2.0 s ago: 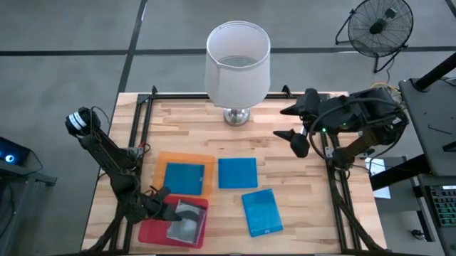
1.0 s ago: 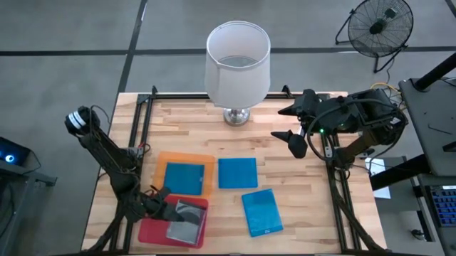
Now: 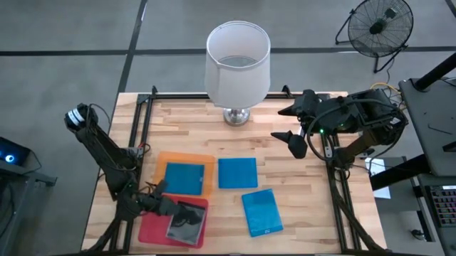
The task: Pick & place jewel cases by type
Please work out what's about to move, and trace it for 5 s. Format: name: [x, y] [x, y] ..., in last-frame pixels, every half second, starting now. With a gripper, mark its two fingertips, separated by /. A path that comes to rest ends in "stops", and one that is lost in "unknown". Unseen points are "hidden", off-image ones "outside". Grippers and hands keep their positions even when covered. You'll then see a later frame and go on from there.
robot's left gripper: [185, 211]/[188, 211] [201, 194]/[203, 199] [222, 189]/[227, 194] [253, 197]/[258, 207] [254, 203]/[263, 204] [248, 206]/[255, 205] [249, 205]/[249, 205] [250, 216]/[250, 216] [241, 219]/[241, 219] [241, 214]/[241, 214] [240, 215]/[240, 215]
robot's right gripper: [271, 134]/[278, 114] [271, 148]/[278, 129] [277, 174]/[285, 156] [281, 200]/[288, 183] [284, 201]/[296, 191] [285, 197]/[297, 189] [276, 209]/[286, 204] [277, 206]/[288, 202] [277, 205]/[288, 202] [277, 206]/[288, 202] [275, 209]/[286, 205]

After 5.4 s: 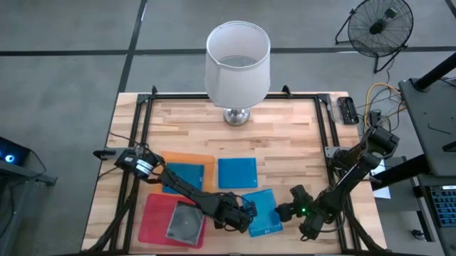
blue Blu-ray case: [262, 213] [262, 213] [261, 212] [261, 211] [261, 211] [260, 212] [265, 209] [266, 202] [257, 184] [242, 182] [214, 188]
robot's left gripper: [245, 217]/[245, 217] [245, 217]/[245, 217] [245, 217]/[245, 217] [246, 217]/[246, 217] [246, 217]/[246, 217] [246, 217]/[246, 217] [247, 212]/[247, 212] [249, 197]/[249, 197] [238, 186]/[238, 186] [215, 173]/[217, 177] [195, 165]/[197, 179]
robot's right gripper: [275, 209]/[286, 205] [273, 210]/[283, 207] [266, 214]/[276, 211] [260, 216]/[269, 211] [262, 214]/[267, 212] [264, 213]/[265, 213] [267, 212]/[267, 212] [270, 204]/[270, 204] [263, 187]/[263, 187] [249, 184]/[249, 184] [220, 189]/[220, 188]

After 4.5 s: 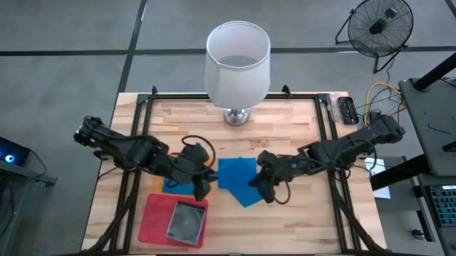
blue Blu-ray case: [242, 182] [214, 188] [195, 186] [192, 187] [193, 179] [194, 171] [191, 172] [187, 175] [185, 177] [186, 178] [187, 180]
robot's left gripper: [215, 173]/[217, 177] [195, 165]/[197, 179] [186, 166]/[185, 180] [183, 178]/[181, 185] [183, 180]/[183, 181] [183, 166]/[183, 167] [184, 162]/[184, 162] [176, 169]/[176, 169] [173, 173]/[173, 173] [171, 174]/[172, 174] [165, 174]/[170, 174]
robot's right gripper: [249, 184]/[249, 184] [220, 189]/[220, 188] [201, 187]/[201, 187] [200, 187]/[200, 187] [202, 189]/[202, 187] [226, 161]/[229, 148] [254, 152]/[258, 139] [267, 151]/[271, 139] stops

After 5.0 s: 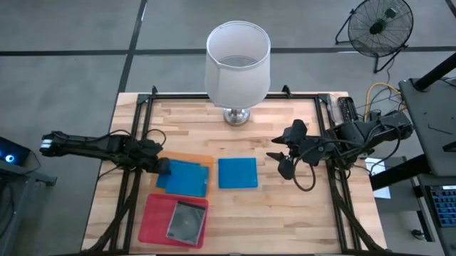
robot's left gripper: [165, 174]/[170, 174] [165, 169]/[174, 168] [165, 164]/[175, 164] [169, 160]/[181, 161] [191, 154]/[203, 155] [229, 155]/[239, 158] [247, 164]/[256, 167] [246, 172]/[249, 172] [240, 173]/[240, 173] [236, 181]/[236, 181] [234, 187]/[234, 187]
robot's right gripper: [267, 153]/[271, 142] [267, 155]/[271, 143] [268, 155]/[272, 143] [268, 155]/[272, 143] [269, 154]/[273, 143] [272, 160]/[277, 149] [271, 160]/[275, 152] [272, 157]/[277, 149] [265, 161]/[269, 153] [259, 162]/[262, 155] [248, 163]/[252, 156]

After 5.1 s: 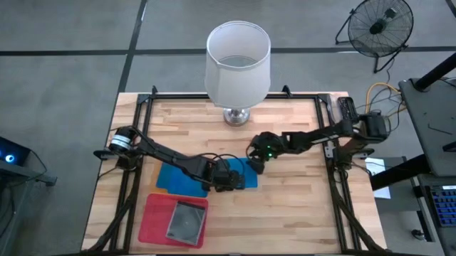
blue Blu-ray case: [237, 173] [237, 173] [237, 174] [237, 175] [237, 176] [241, 184] [242, 187] [243, 188] [243, 189] [245, 190] [250, 192]
robot's left gripper: [234, 187]/[234, 187] [237, 191]/[237, 191] [230, 191]/[230, 191] [226, 189]/[226, 189] [225, 189]/[225, 189] [225, 189]/[225, 189] [226, 188]/[226, 188] [223, 185]/[223, 185] [227, 187]/[227, 187] [228, 193]/[228, 193] [227, 198]/[227, 198]
robot's right gripper: [246, 162]/[249, 156] [243, 157]/[247, 151] [243, 160]/[246, 153] [242, 162]/[245, 156] [246, 171]/[249, 165] [253, 187]/[256, 181] [258, 202]/[261, 195] [260, 201]/[263, 194] [259, 200]/[261, 191] [249, 197]/[251, 189] [256, 202]/[259, 195]

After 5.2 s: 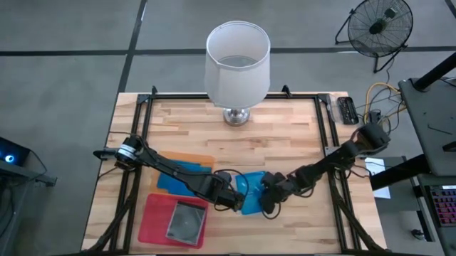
blue Blu-ray case: [253, 193] [259, 190] stops
robot's left gripper: [227, 198]/[227, 198] [229, 199]/[229, 199] [234, 193]/[234, 193] [243, 193]/[243, 193] [243, 189]/[243, 189] [244, 189]/[244, 189] [244, 192]/[244, 192] stops
robot's right gripper: [259, 200]/[263, 193] [264, 196]/[270, 189] [275, 187]/[281, 181] [280, 187]/[284, 179] [281, 187]/[286, 179] [281, 187]/[286, 179] [284, 183]/[290, 177] [277, 186]/[286, 182] [275, 180]/[284, 178] [273, 180]/[283, 180] [270, 187]/[280, 185]

